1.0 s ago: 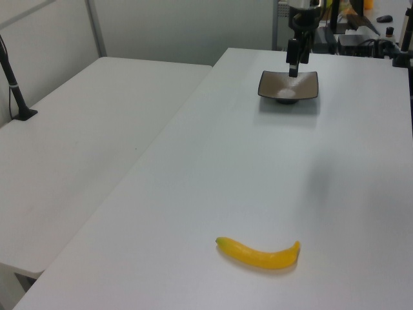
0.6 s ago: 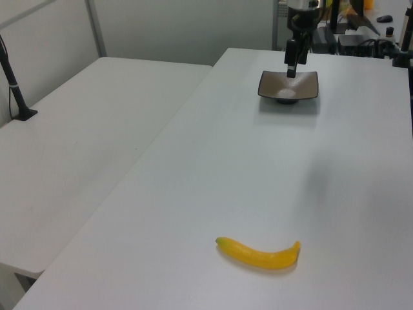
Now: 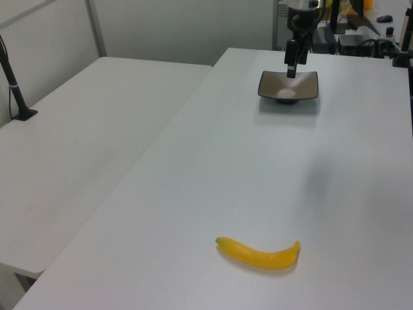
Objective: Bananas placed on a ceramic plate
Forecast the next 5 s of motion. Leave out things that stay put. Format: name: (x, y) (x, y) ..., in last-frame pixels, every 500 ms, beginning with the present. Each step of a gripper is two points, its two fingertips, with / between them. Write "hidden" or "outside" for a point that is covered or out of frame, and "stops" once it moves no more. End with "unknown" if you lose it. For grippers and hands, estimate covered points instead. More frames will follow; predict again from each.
yellow banana: (259, 256) (259, 256) (259, 256) (259, 256) (259, 256) (259, 256) (259, 256) (256, 250) (252, 227) (256, 182) (259, 135)
gripper: (302, 65)/(291, 77) (299, 77)/(288, 90) (285, 108)/(276, 121) (276, 145)/(270, 161) (269, 188)/(264, 207) (270, 222)/(265, 245) (272, 246)/(267, 271) (266, 256)/(265, 265) (254, 238)/(252, 246) (261, 186)/(259, 193) (266, 140)/(265, 148)

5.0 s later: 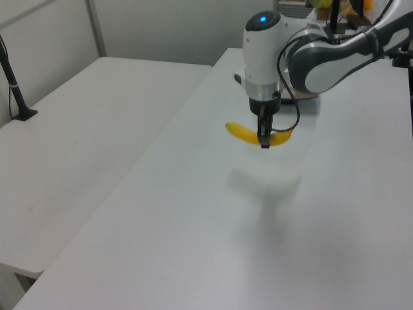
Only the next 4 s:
yellow banana: (259, 136) (270, 105) (281, 80) (287, 67) (284, 87) stops
gripper: (266, 140)/(265, 148) (276, 108)/(275, 115) (285, 83)/(283, 89) (290, 71)/(287, 76) (295, 65)/(284, 78) (297, 69)/(285, 79) (296, 61)/(285, 71) (301, 55)/(294, 66) (303, 64)/(295, 77)

